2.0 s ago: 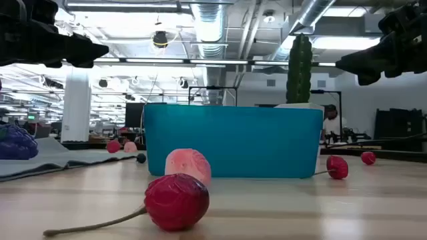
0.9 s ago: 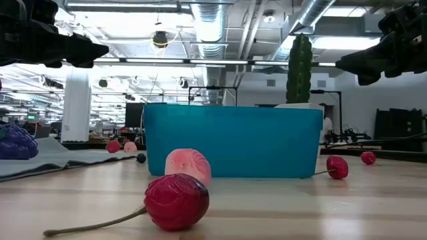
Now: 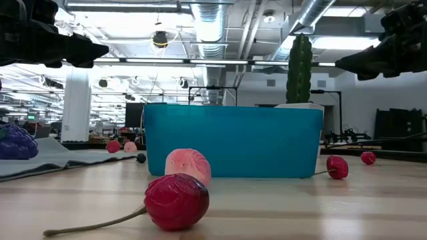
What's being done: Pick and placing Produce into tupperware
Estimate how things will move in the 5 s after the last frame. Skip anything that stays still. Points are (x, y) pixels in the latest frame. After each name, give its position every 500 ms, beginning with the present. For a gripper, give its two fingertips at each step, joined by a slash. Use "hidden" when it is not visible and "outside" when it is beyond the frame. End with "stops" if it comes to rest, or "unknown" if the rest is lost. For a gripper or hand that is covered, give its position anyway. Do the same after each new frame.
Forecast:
robot's left gripper: (108, 51)/(92, 48) (108, 52)/(92, 45) (111, 33)/(98, 17) (113, 41)/(103, 25) (115, 47)/(109, 31) (116, 58)/(112, 43) (116, 62)/(112, 47) stops
robot's right gripper: (341, 63)/(335, 65) (341, 45)/(335, 53) (342, 38)/(336, 48) (337, 64)/(334, 73) (345, 88)/(349, 92) (360, 114)/(367, 116) (371, 136)/(377, 135) (374, 155)/(380, 151) (365, 161)/(370, 157) (378, 161)/(383, 157) (376, 160)/(381, 156)

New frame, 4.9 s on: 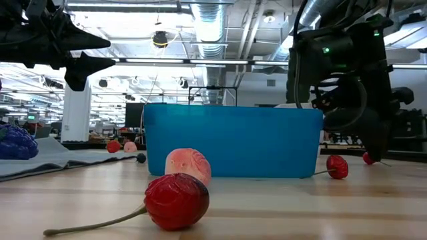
red cherry: (370, 158) (370, 158) (370, 158) (365, 156) hidden (263, 59) (249, 73) (232, 91) (230, 107) hidden hidden
robot's left gripper: (115, 64)/(110, 48) (115, 63)/(109, 47) (115, 63)/(109, 47) (115, 63)/(110, 47) (115, 62)/(110, 46) (116, 61)/(111, 44) (116, 63)/(114, 48) (116, 63)/(115, 48) (116, 64)/(115, 50) (116, 65)/(115, 51) (115, 67)/(116, 54)
robot's right gripper: (377, 161)/(382, 156) (378, 161)/(383, 157) (381, 164)/(386, 160) (382, 167)/(383, 167) (343, 143)/(344, 143) (276, 85)/(276, 85) (262, 58)/(262, 58) (241, 106)/(241, 106) (250, 130)/(249, 130) (251, 135)/(250, 135) (242, 106)/(241, 107)

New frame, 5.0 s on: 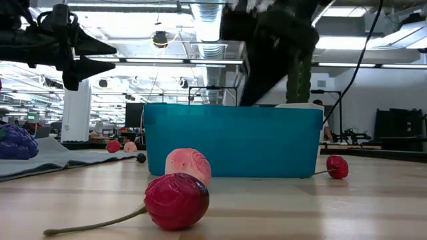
robot's left gripper: (115, 67)/(116, 54) (117, 55)/(114, 42) (117, 55)/(113, 42) (116, 64)/(114, 51) (116, 59)/(114, 46) (116, 55)/(113, 37) (110, 33)/(101, 12) (100, 66)/(98, 47) (50, 91)/(65, 75) (7, 122)/(29, 112) (1, 126)/(28, 118)
robot's right gripper: (242, 106)/(241, 107) outside outside outside (370, 28)/(366, 32) (339, 57)/(336, 59) (333, 72)/(332, 74) (334, 74)/(332, 76) (336, 73)/(334, 75) stops

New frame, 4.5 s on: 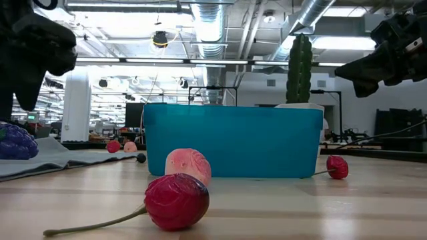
purple grape bunch: (15, 143) (17, 143) (18, 143) (19, 143) (27, 141) (51, 120) (92, 79) hidden hidden hidden hidden
robot's left gripper: (7, 122)/(29, 112) (1, 126)/(28, 118) outside/(22, 128) outside/(15, 144) (4, 148)/(26, 143) (28, 122)/(44, 117) (102, 61)/(111, 51) (125, 2)/outside outside (90, 13)/(86, 0) (86, 11)/outside

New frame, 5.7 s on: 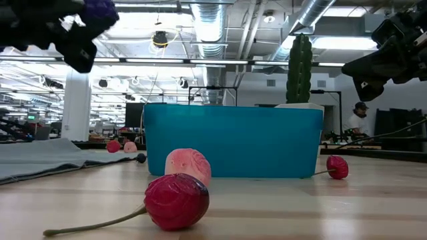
purple grape bunch: (99, 11) (123, 36) (171, 55) (198, 81) (202, 95) hidden hidden hidden hidden hidden hidden
robot's left gripper: (105, 32)/(90, 15) (127, 53)/(114, 38) (172, 76)/(165, 62) (192, 107)/(189, 95) (195, 109)/(191, 94) (199, 105)/(194, 89) (181, 36)/(175, 18) (131, 16)/outside (108, 7)/outside (115, 34)/(101, 20) (111, 31)/(94, 15)
robot's right gripper: (345, 68)/(342, 71) (345, 69)/(342, 72) (345, 69)/(342, 72) (345, 72)/(342, 75) (344, 79)/(342, 82) (344, 79)/(342, 81) (339, 75)/(337, 77) (336, 64)/(334, 67) (337, 53)/(335, 55) (338, 61)/(335, 63) (338, 61)/(335, 64)

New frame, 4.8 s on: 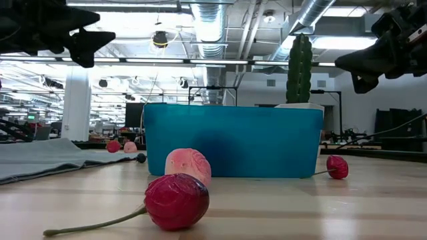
robot's left gripper: (114, 34)/(99, 19) (112, 30)/(95, 13) (117, 32)/(106, 18) (117, 27)/(107, 13) stops
robot's right gripper: (337, 62)/(335, 64) (339, 56)/(337, 59) (351, 66)/(350, 68) (398, 89)/(394, 99) outside outside outside outside outside (422, 150)/(415, 153) (317, 56)/(310, 68)

